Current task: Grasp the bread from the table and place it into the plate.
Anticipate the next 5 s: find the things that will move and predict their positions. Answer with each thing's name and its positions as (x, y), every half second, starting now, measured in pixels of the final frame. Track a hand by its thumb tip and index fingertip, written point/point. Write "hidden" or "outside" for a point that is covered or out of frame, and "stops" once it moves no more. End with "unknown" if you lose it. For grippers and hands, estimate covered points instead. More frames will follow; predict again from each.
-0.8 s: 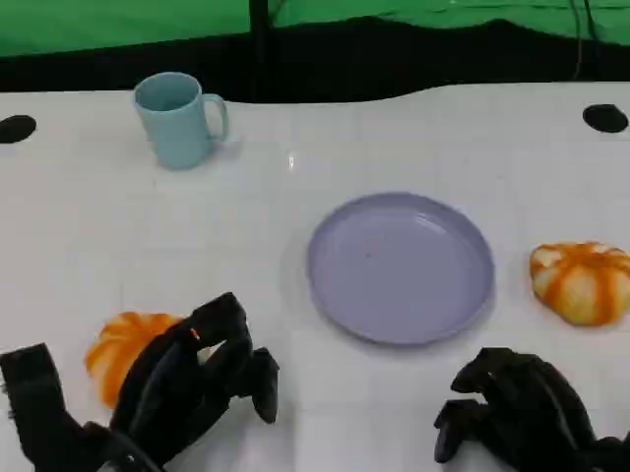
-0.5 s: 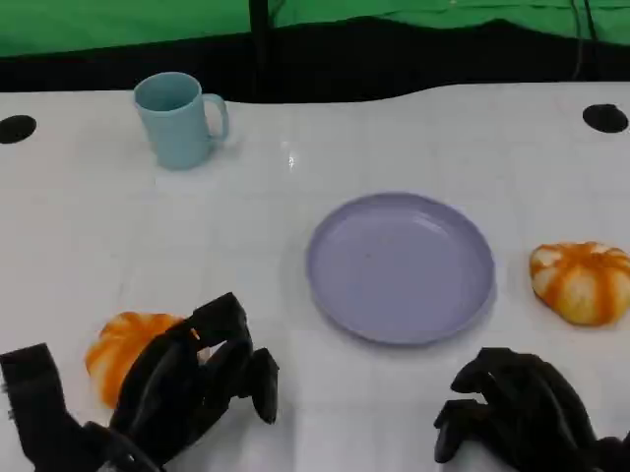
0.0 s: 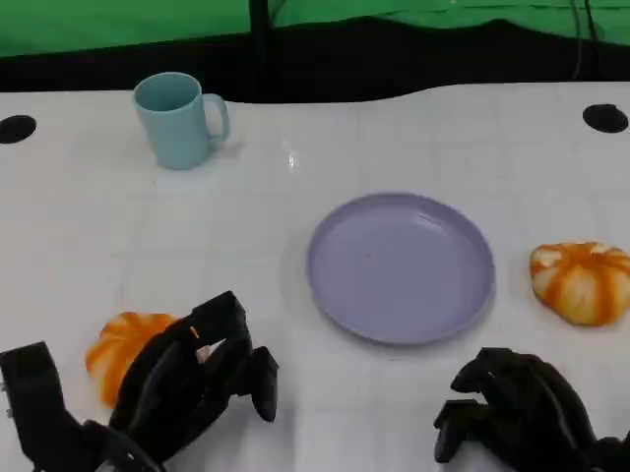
orange striped bread: (147, 359) (147, 359) (147, 359) (147, 359) (147, 359) (149, 356) (159, 342) (178, 326) (207, 275) (286, 235) (358, 230)
left robot hand: (269, 418)/(246, 360) (263, 383)/(253, 330) (222, 396)/(229, 320) (182, 409)/(205, 309) (160, 412)/(189, 312) (167, 398)/(185, 327) (179, 377)/(191, 316) (204, 359)/(215, 305) (237, 308)/(250, 254) (315, 273)/(330, 214) (382, 268)/(400, 208)

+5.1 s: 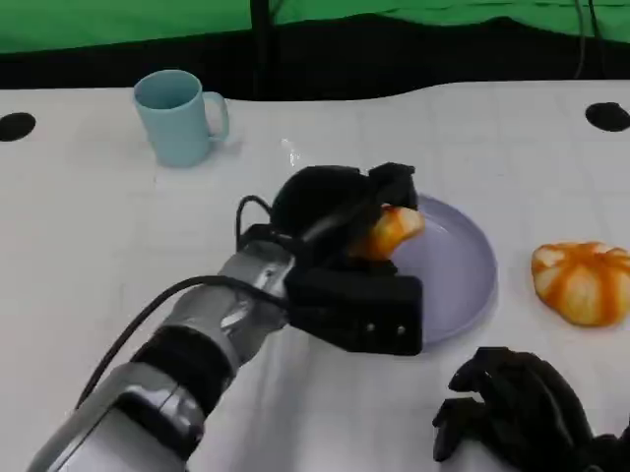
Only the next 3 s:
orange striped bread: (371, 230) (396, 241) (396, 292) (390, 292) (396, 292) stops
left robot hand: (394, 268)/(413, 208) (399, 283)/(435, 215) (390, 280)/(433, 192) (379, 280)/(431, 186) (344, 312)/(370, 233) (302, 376)/(297, 322) (283, 431)/(261, 374)

